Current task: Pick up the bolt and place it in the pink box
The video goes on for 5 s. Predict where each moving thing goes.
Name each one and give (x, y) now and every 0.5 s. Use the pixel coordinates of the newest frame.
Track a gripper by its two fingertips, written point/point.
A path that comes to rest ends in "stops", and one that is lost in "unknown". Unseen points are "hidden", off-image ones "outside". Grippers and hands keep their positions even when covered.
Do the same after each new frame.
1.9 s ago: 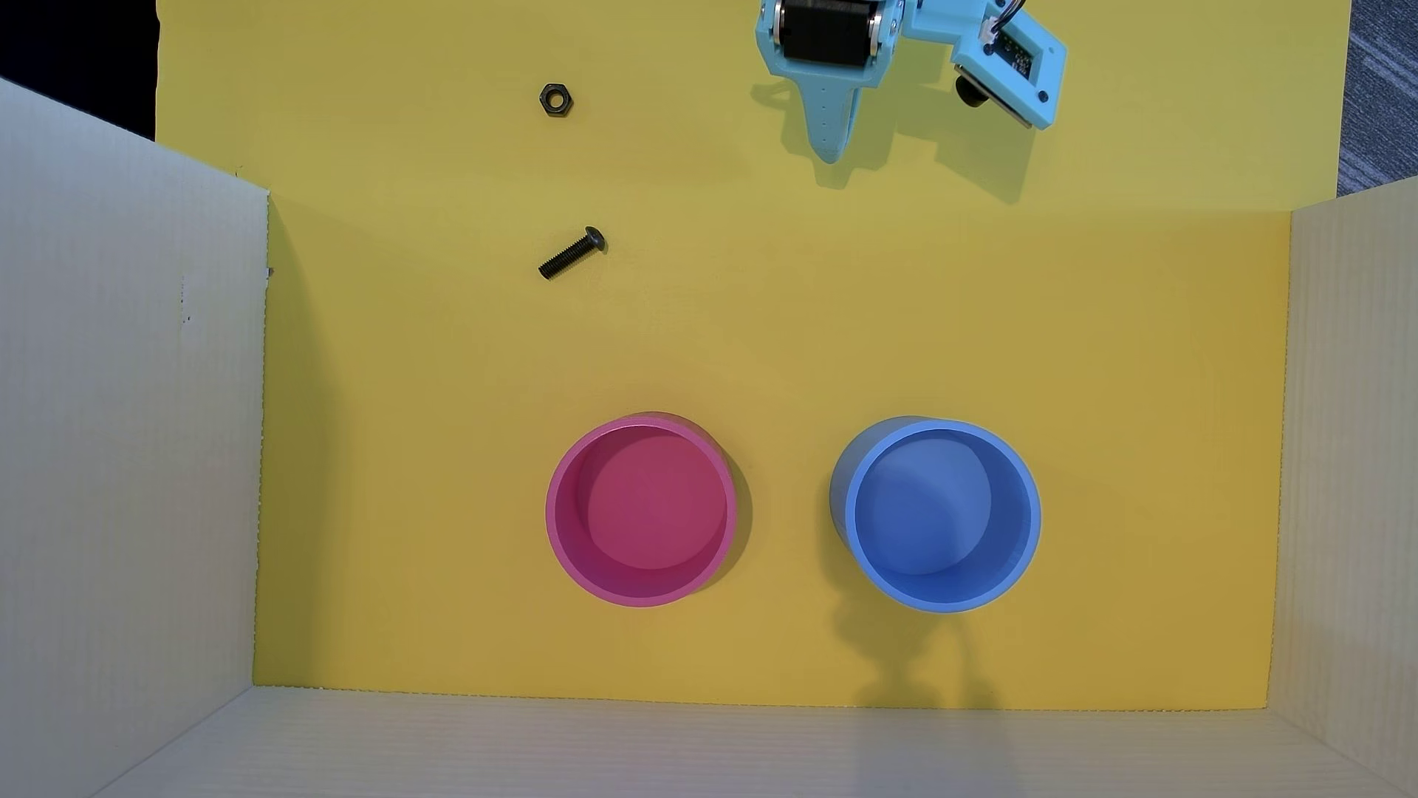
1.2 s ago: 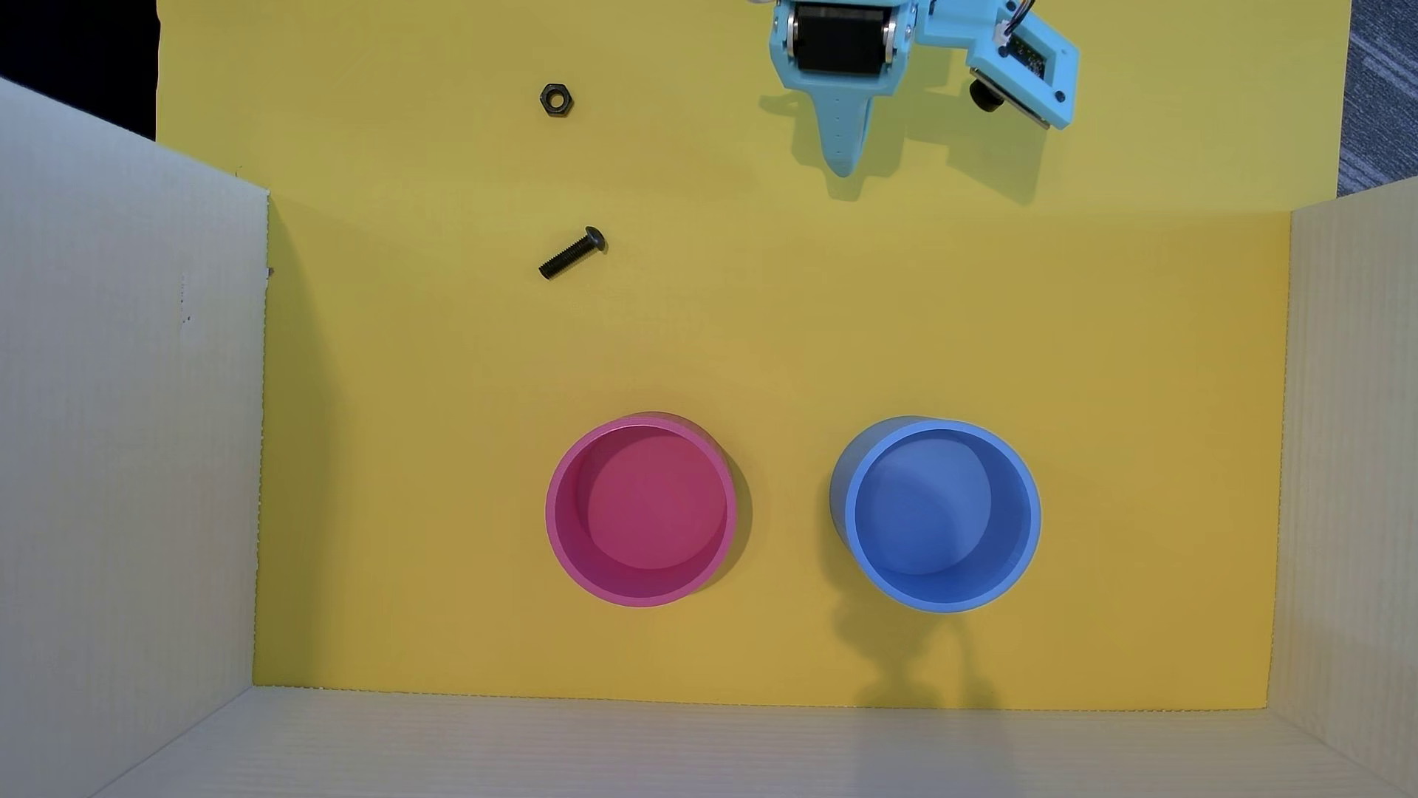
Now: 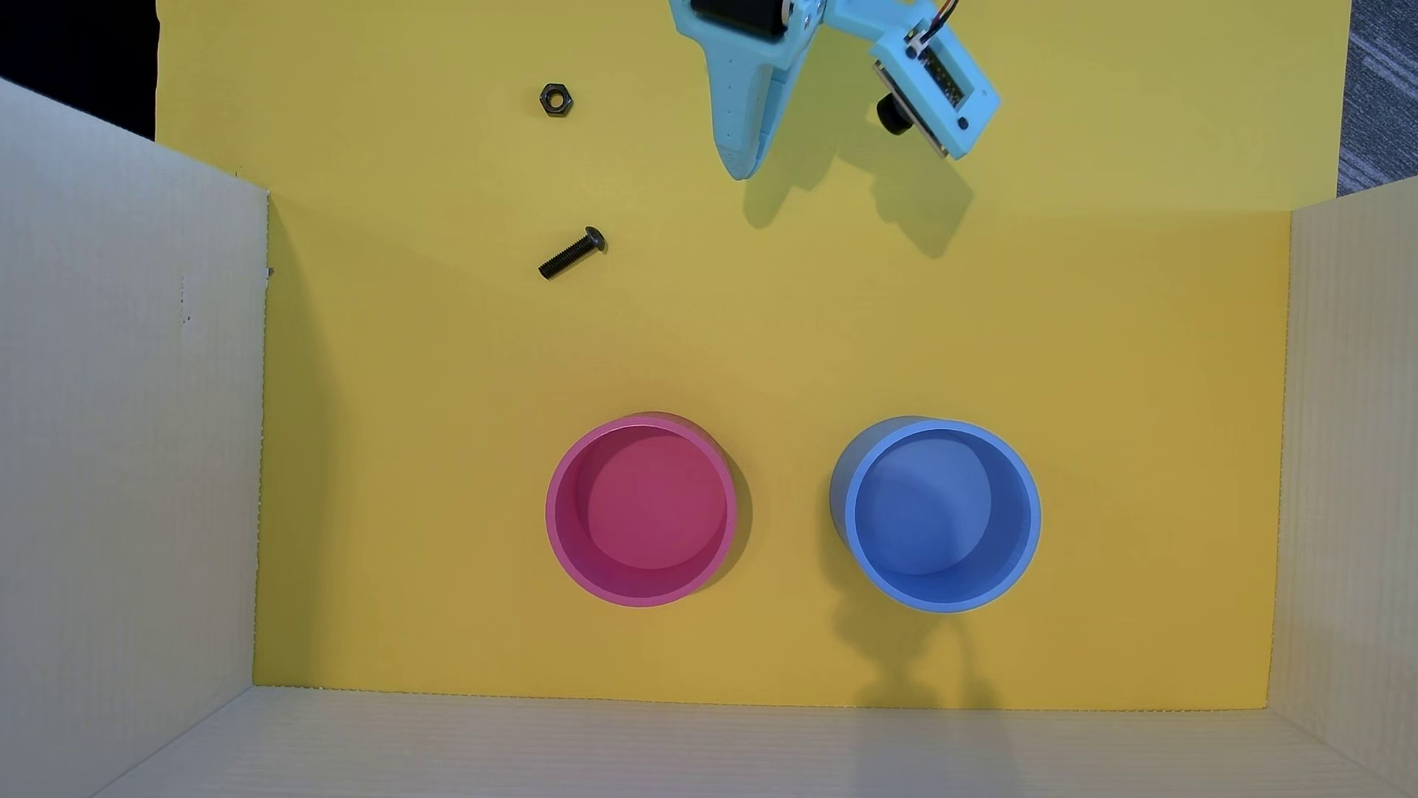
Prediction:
gripper: (743, 162)/(742, 162) (741, 164)/(741, 165) (621, 143)/(621, 144) (593, 131)/(590, 136) (594, 110)/(591, 117) (569, 146)/(567, 156) (497, 201)/(494, 212) (553, 257)/(552, 301) (572, 219)/(572, 267) (584, 201)/(585, 249) (588, 215)/(589, 260)

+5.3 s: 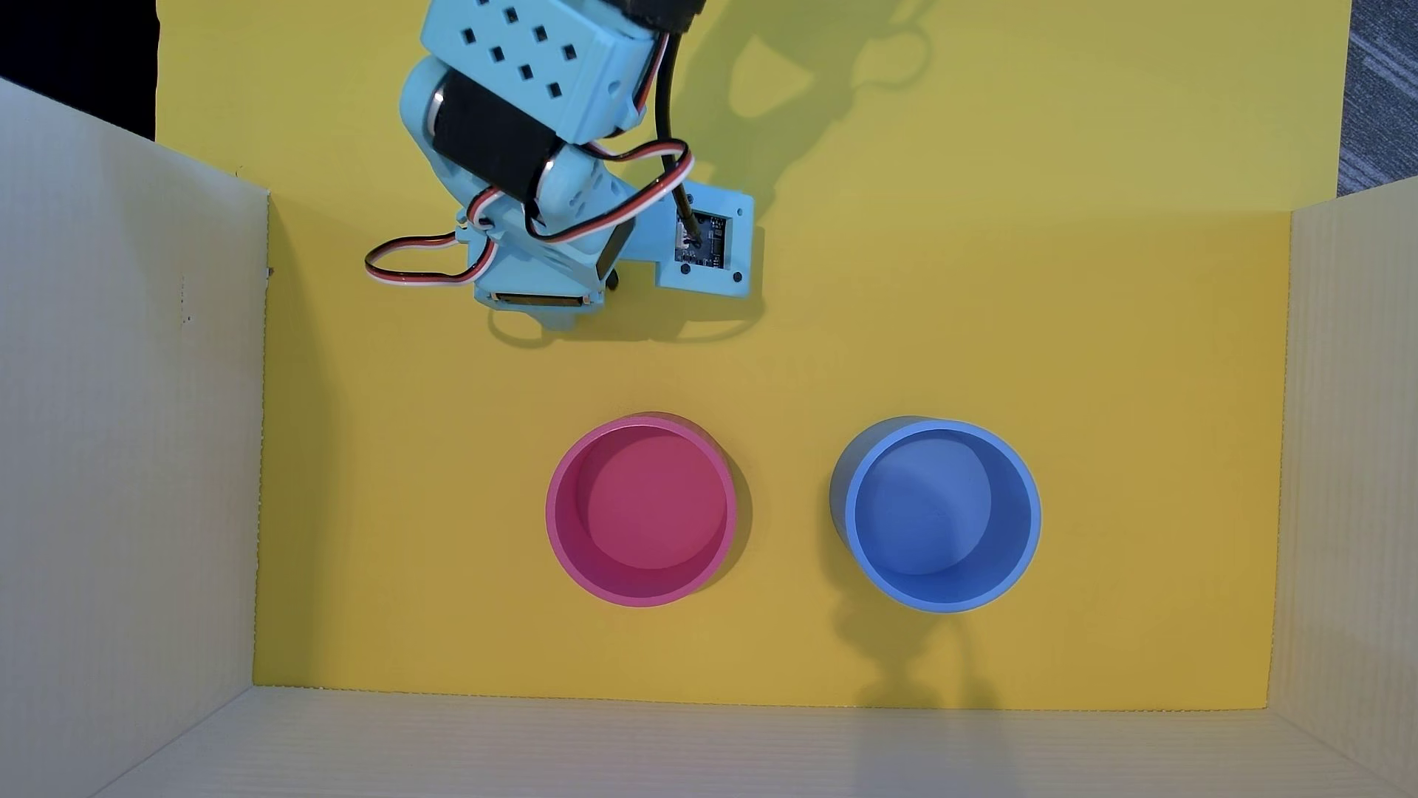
gripper: (577, 238)/(577, 278) (575, 240)/(575, 246) (534, 292)/(534, 298) (494, 353)/(493, 360) (618, 443)/(617, 449) (619, 499)/(618, 513) (641, 474)/(641, 476) (687, 410)/(687, 412) (769, 321)/(769, 322) (893, 230)/(894, 231) (909, 209)/(909, 210)

